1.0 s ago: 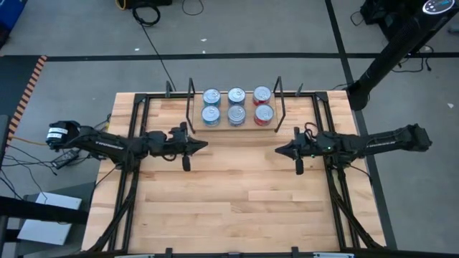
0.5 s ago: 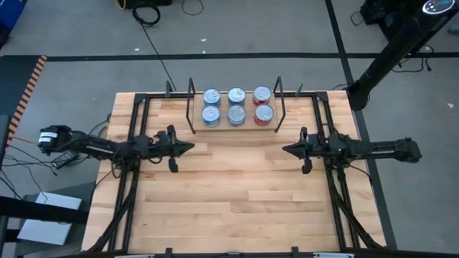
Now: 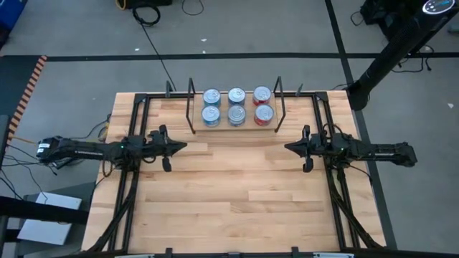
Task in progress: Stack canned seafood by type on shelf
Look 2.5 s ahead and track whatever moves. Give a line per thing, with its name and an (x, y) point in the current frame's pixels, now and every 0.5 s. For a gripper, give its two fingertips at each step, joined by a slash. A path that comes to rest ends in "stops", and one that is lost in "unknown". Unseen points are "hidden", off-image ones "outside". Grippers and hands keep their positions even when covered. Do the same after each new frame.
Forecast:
robot's left gripper: (188, 145)/(188, 146) (180, 140)/(180, 140) stops

